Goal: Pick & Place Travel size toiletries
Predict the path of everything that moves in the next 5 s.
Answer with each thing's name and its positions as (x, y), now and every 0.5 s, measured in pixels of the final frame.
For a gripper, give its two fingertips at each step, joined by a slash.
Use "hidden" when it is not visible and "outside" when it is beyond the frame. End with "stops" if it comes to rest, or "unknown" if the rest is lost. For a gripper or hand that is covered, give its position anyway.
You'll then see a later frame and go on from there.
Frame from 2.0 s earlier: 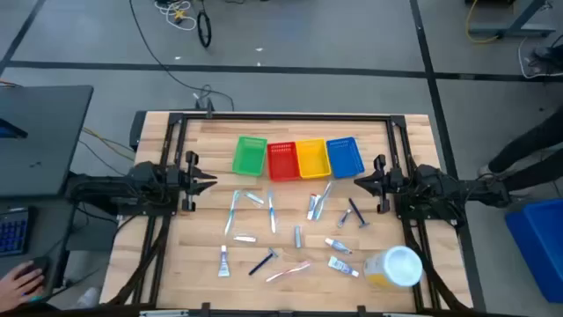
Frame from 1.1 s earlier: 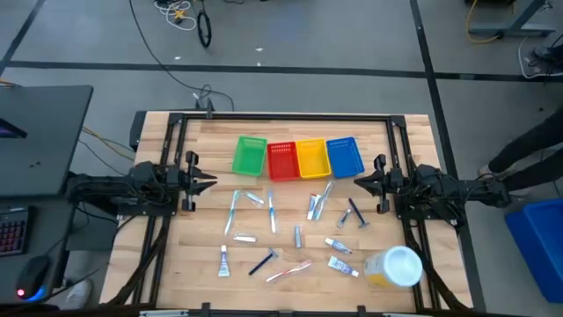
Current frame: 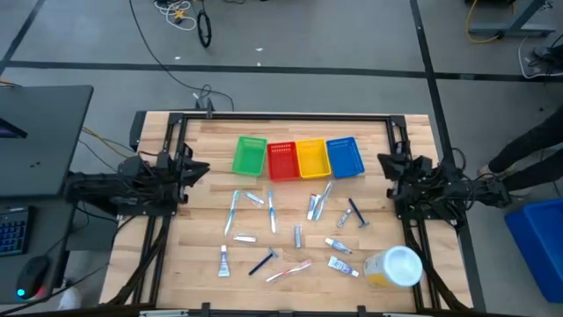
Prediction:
green and white toothbrush: (231, 212) (231, 212) (231, 212) (231, 212) (229, 209) (227, 207) (234, 186) (242, 160) (244, 156) stops
robot's left gripper: (209, 165)/(209, 168) (216, 161)/(216, 167) (228, 176)/(229, 182) (231, 184)/(235, 191) (232, 198)/(238, 204) (232, 201)/(234, 204) (242, 198)/(242, 198) (257, 154)/(258, 154) (255, 141)/(255, 141) (253, 148)/(254, 149) (253, 151)/(254, 151)
robot's right gripper: (379, 155)/(379, 154) (381, 150)/(382, 147) (320, 173)/(321, 167) (307, 183)/(310, 172) (307, 183)/(310, 172) (307, 183)/(310, 172) (307, 182)/(310, 172) (306, 181)/(309, 171) stops

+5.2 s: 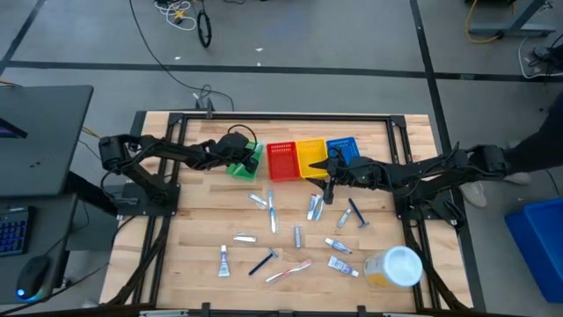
silver nail clipper: (258, 200) (258, 200) (258, 200) (258, 200) (258, 200) (258, 201) (259, 202) hidden (281, 160) stops
robot's left gripper: (253, 151)/(254, 152) (252, 150)/(255, 152) (251, 145)/(256, 151) (257, 182)/(257, 192) (257, 193)/(257, 202) (255, 195)/(254, 204) (253, 205)/(253, 207) (273, 183)/(274, 186) (278, 160)/(279, 164) (276, 158)/(277, 161) (275, 153)/(277, 159)

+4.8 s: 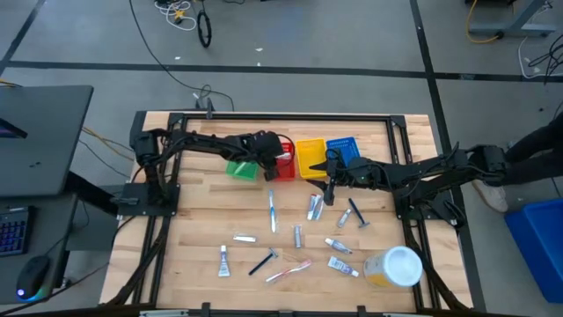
small toothpaste tube: (312, 207) (312, 207) (312, 207) (312, 207) (312, 207) (312, 207) (312, 207) (312, 207) (313, 207) (309, 203) (298, 192)
robot's left gripper: (275, 155)/(277, 159) (277, 156)/(279, 162) (258, 159)/(258, 166) (245, 168)/(246, 175) (243, 185)/(245, 192) (248, 181)/(249, 187) stops
robot's right gripper: (306, 180)/(309, 168) (307, 181)/(310, 168) (307, 181)/(310, 169) (307, 182)/(310, 170) (308, 202)/(307, 189) (303, 213)/(300, 199) (311, 215)/(307, 202) (317, 215)/(313, 203) (315, 217)/(312, 208) (312, 215)/(311, 210) (292, 204)/(291, 199)

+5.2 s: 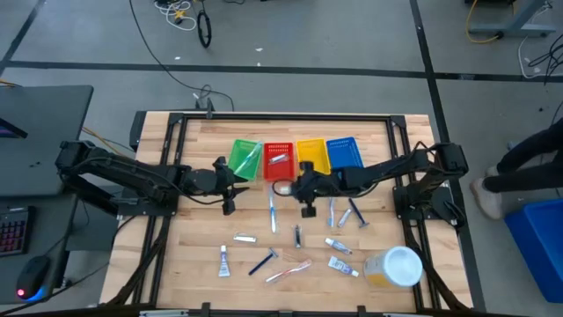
small toothpaste tube: (293, 188) (308, 152) (312, 155) (310, 158) stops
robot's right gripper: (290, 190)/(290, 185) (304, 151)/(307, 148) (307, 155)/(311, 151) (307, 156)/(313, 150) (306, 158)/(311, 152) (299, 178)/(304, 168) (317, 217)/(318, 206) (333, 231)/(331, 220) (349, 228)/(344, 215) (344, 228)/(340, 216) (344, 223)/(342, 210)

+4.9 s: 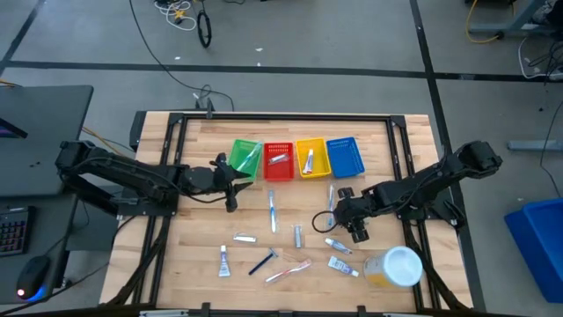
black disposable razor: (358, 213) hidden hidden hidden hidden hidden hidden (343, 162) stops
robot's left gripper: (251, 176)/(253, 182) (251, 176)/(253, 182) (251, 176)/(253, 183) (252, 176)/(253, 182) (252, 175)/(254, 181) (252, 175)/(254, 181) (253, 180)/(255, 187) (256, 193)/(257, 199) (266, 201)/(268, 208) (276, 203)/(280, 210) (272, 203)/(278, 210)
robot's right gripper: (342, 226)/(338, 215) (355, 221)/(362, 210) (357, 219)/(360, 213) (350, 198)/(351, 197) (341, 155)/(342, 154) (344, 163)/(346, 162) (338, 157)/(343, 152) (311, 167)/(315, 157) (306, 193)/(307, 181) (307, 199)/(308, 188) (306, 199)/(307, 188)

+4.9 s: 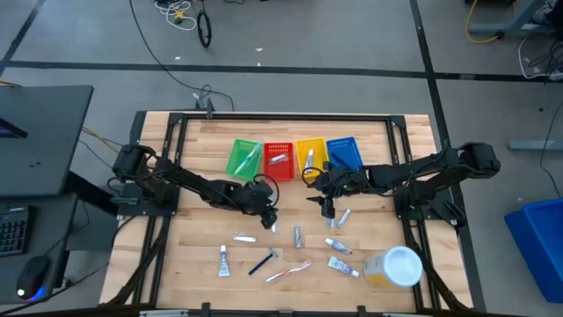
blue and white toothbrush: (272, 211) (272, 211) (271, 211) (267, 209) (260, 202) (242, 153) (245, 150) (244, 152) stops
robot's left gripper: (272, 203)/(277, 210) (267, 203)/(274, 208) (269, 204)/(275, 209) (269, 207)/(271, 209) (263, 204)/(263, 205) (244, 152)/(245, 153) (248, 148)/(249, 148) (246, 150)/(247, 152) (242, 152)/(245, 155) (250, 154)/(253, 159) (253, 210)/(252, 216)
robot's right gripper: (307, 199)/(307, 188) (306, 198)/(306, 187) (304, 198)/(305, 187) (304, 197)/(305, 187) (305, 198)/(305, 187) (305, 198)/(306, 187) (305, 197)/(306, 188) (305, 198)/(306, 188) (305, 207)/(306, 195) (306, 215)/(307, 204) (304, 207)/(306, 196)

